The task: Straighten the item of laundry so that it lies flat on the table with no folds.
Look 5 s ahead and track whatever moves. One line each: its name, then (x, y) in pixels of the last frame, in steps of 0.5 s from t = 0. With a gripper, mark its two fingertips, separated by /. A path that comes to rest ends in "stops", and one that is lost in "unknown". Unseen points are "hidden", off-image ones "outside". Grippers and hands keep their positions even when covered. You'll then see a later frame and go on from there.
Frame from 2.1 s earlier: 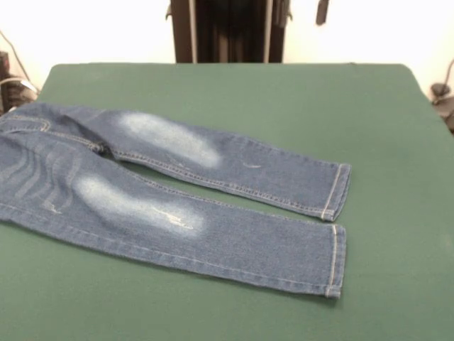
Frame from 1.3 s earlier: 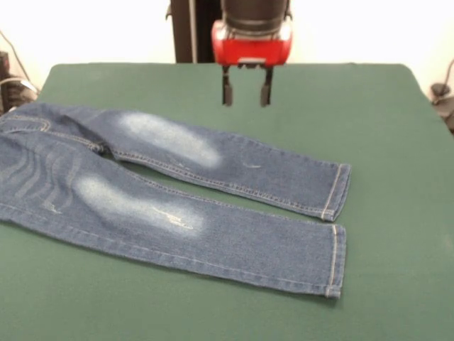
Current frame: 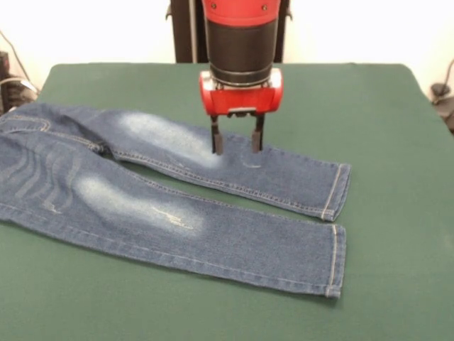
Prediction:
blue jeans: (148, 193) (148, 193) (148, 193) (148, 193) (148, 193) (148, 193) (148, 193) (148, 192) (148, 189) (150, 188) (156, 186)
gripper: (255, 151)/(226, 152) (256, 164)/(229, 167) (256, 169)/(231, 172) (256, 169)/(231, 171) (258, 170)/(233, 173) (247, 172)/(239, 173) (243, 173)/(243, 173) (243, 167)/(243, 167) (258, 129)/(258, 129) (273, 109)/(273, 109) (288, 111)/(288, 111)

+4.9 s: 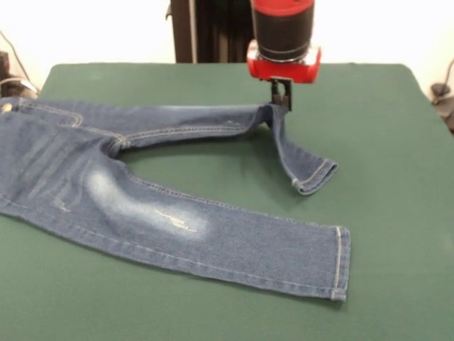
blue jeans: (152, 188) (172, 181) (194, 174) (215, 171) (220, 171) (223, 174) stops
gripper: (285, 110)/(285, 110) (322, 107)/(322, 107) (367, 91)/(367, 91) (394, 70)/(394, 70) (401, 69)/(394, 69) (382, 81)/(355, 81) (336, 105)/(307, 103) (300, 140)/(267, 135) (302, 169)/(267, 163) (296, 196)/(264, 190) (278, 252)/(247, 246)

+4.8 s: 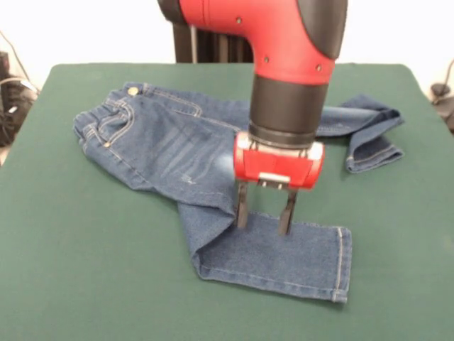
blue jeans: (223, 174) (224, 174) (224, 174) (224, 173) (224, 173) (229, 167) (236, 162) (250, 158) (266, 155) (272, 155) (272, 157)
gripper: (284, 226)/(252, 221) (285, 259)/(253, 253) (289, 261)/(259, 256) (271, 259)/(268, 259) (270, 259)/(270, 259) (282, 240)/(282, 240) (311, 198)/(311, 198) (357, 185)/(357, 185) (413, 178)/(413, 178) (438, 190)/(438, 190) (423, 211)/(423, 211)

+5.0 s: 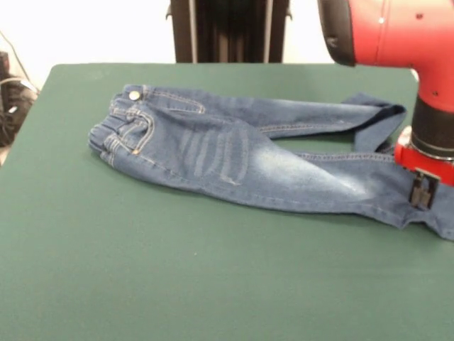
blue jeans: (272, 157) (273, 157) (273, 155) (273, 144) (274, 136) (277, 145) (278, 159) (280, 160) stops
gripper: (423, 210)/(423, 210) (428, 205)/(428, 205) (426, 201)/(426, 201) (425, 152)/(425, 152) (443, 114)/(443, 114) (441, 138)/(441, 138) (419, 176)/(419, 176) (433, 186)/(433, 186) (432, 179)/(432, 179) (417, 194)/(416, 191) (404, 206)/(395, 185)

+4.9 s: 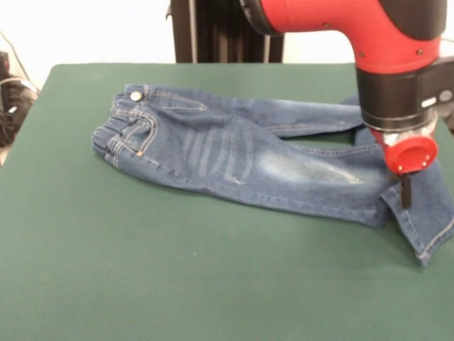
gripper: (405, 207)/(396, 187) (406, 172)/(395, 153) (400, 146)/(383, 129) (331, 142)/(314, 126) (198, 133)/(186, 116) (120, 126)/(109, 109) (126, 130)/(111, 115) (144, 138)/(126, 124) (134, 149)/(115, 137) (139, 155)/(119, 145) (149, 149)/(129, 140)

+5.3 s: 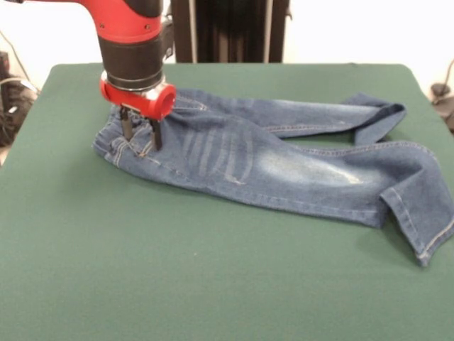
blue jeans: (279, 163) (279, 163) (280, 163) (281, 163) (281, 163) (279, 163) (271, 164) (248, 168) (223, 172) (215, 174) (214, 174)
gripper: (153, 148)/(133, 139) (162, 149)/(142, 141) (174, 152)/(153, 144) (166, 148)/(166, 148) (166, 147)/(166, 147) (163, 147)/(163, 147) (148, 145)/(148, 145) (113, 134)/(113, 134) (72, 138)/(72, 138) (61, 140)/(61, 140) (62, 142)/(51, 138)

